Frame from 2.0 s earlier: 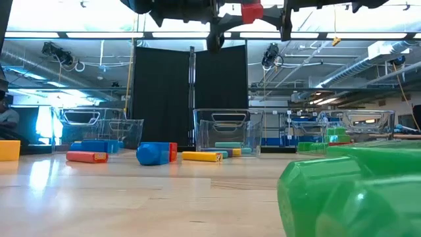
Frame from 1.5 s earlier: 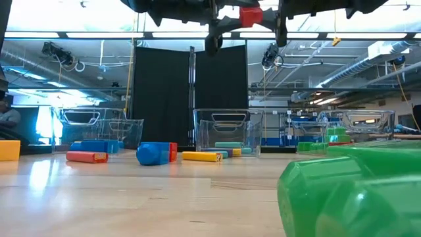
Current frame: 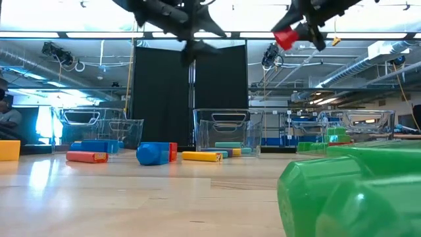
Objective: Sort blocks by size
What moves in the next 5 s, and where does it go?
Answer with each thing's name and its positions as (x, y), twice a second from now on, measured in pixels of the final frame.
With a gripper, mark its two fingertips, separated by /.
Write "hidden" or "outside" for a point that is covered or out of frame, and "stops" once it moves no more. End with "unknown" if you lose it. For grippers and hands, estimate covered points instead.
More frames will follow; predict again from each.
small red block: (285, 38) (315, 79) (329, 111) (331, 129) (329, 137) (327, 141) stops
robot's left gripper: (221, 52)/(226, 35) (189, 48)/(196, 34) (187, 39)/(194, 22) (186, 34)/(193, 16) (185, 33)/(193, 15) (189, 32)/(195, 21) (191, 30)/(196, 20) (193, 35)/(198, 25) (123, 61)/(135, 54) (38, 60)/(56, 59) outside/(17, 92)
robot's right gripper: (272, 33)/(276, 42) (301, 81)/(309, 84) (318, 117)/(327, 118) (320, 136)/(330, 135) (317, 139)/(330, 138) (314, 108)/(326, 108) (307, 54)/(315, 59) (318, 7)/(317, 20) (311, 30)/(308, 42) (314, 41)/(309, 53) (312, 35)/(307, 48)

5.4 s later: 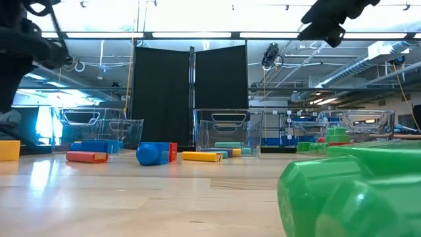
yellow block: (7, 150) (5, 149) (4, 148) (4, 149) (6, 148) (50, 109) (110, 60) (122, 74) (125, 109) (127, 144) (126, 145)
robot's left gripper: outside/(4, 111) (20, 115)/(21, 115) (3, 141)/outside (2, 146)/(3, 148) outside (38, 126)/(40, 124) (123, 59)/(130, 54) (126, 79)/(132, 77) (124, 123)/(130, 122) (122, 130)/(134, 130) (122, 124)/(136, 124)
robot's right gripper: (302, 23)/(299, 39) (286, 8)/(287, 25) (281, 4)/(282, 22) (276, 16)/(278, 32) (275, 19)/(277, 35) (275, 20)/(277, 35) (275, 25)/(276, 37) (275, 31)/(277, 42) (271, 39)/(277, 50) stops

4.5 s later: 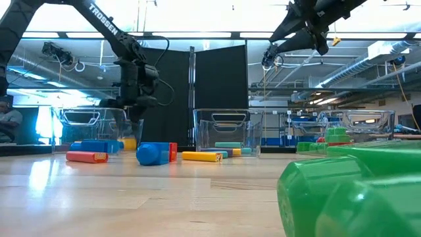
robot's left gripper: (122, 130)/(134, 130) (122, 124)/(136, 124) (148, 82)/(159, 77) (167, 63)/(179, 53) (178, 46)/(190, 30) (194, 48)/(200, 27) (167, 54)/(167, 32) (154, 47)/(148, 21) (160, 38)/(153, 10) (168, 23)/outside (175, 12)/outside
robot's right gripper: (270, 42)/(276, 52) (270, 42)/(276, 52) (268, 39)/(275, 49) (268, 35)/(273, 47) (268, 30)/(274, 50) (288, 18)/(294, 35) (376, 43)/(393, 49) outside outside outside outside

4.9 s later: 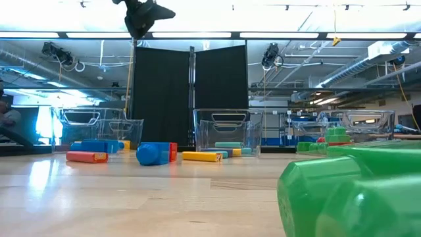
dark purple lighter: hidden hidden hidden hidden hidden (269, 28) (212, 63) (221, 114) (224, 136) (224, 140) (224, 140)
robot's left gripper: (174, 14)/outside (176, 13)/outside (175, 14)/outside (174, 11)/outside (174, 11)/outside (151, 14)/outside (135, 6)/outside (135, 15)/outside stops
robot's right gripper: outside outside outside outside outside (275, 37)/(281, 43) (216, 69)/(223, 72) (229, 122)/(236, 123) (226, 131)/(233, 132) (224, 127)/(237, 129) (225, 58)/(238, 66)

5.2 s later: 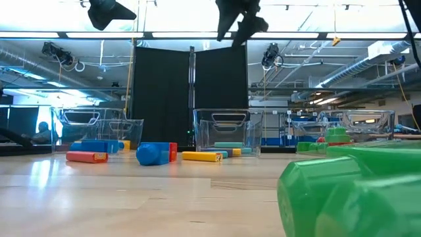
yellow lighter: (202, 157) (202, 157) (202, 157) (202, 157) (201, 145) (207, 96) (217, 68) (228, 118) (231, 133) (234, 148) (235, 151)
robot's left gripper: (136, 17)/outside (136, 20)/outside (136, 21)/outside (136, 20)/outside (136, 21)/outside (136, 21)/outside (140, 26)/(135, 3) (141, 29)/(138, 8) (141, 31)/(139, 11) (141, 31)/(138, 11) (137, 31)/(131, 8)
robot's right gripper: (220, 41)/(234, 50) (207, 99)/(224, 103) (207, 156)/(225, 152) (200, 165)/(219, 164) (205, 167)/(213, 167) (209, 84)/(216, 88) (219, 64)/(225, 67) (231, 127)/(237, 128) (229, 134)/(240, 136) (222, 111)/(234, 115) (233, 72)/(244, 77)

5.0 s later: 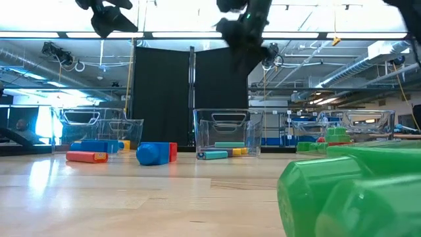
large green block: (372, 197) (372, 197) (372, 197) (372, 197) (372, 197) (372, 197) (352, 189) (346, 182) (324, 161) (293, 85) (268, 13)
robot's left gripper: (137, 31)/(131, 8) (139, 29)/(131, 8) (161, 29)/(149, 11) (226, 10)/outside (329, 20)/(259, 18) outside/(229, 27) outside outside (326, 180)/(279, 195) (278, 54)/(271, 54) (266, 15)/(266, 13)
robot's right gripper: (233, 72)/(244, 77) (271, 52)/(286, 62) (315, 46)/(332, 59) (359, 40)/(366, 55) outside outside outside outside outside outside outside/(325, 10)

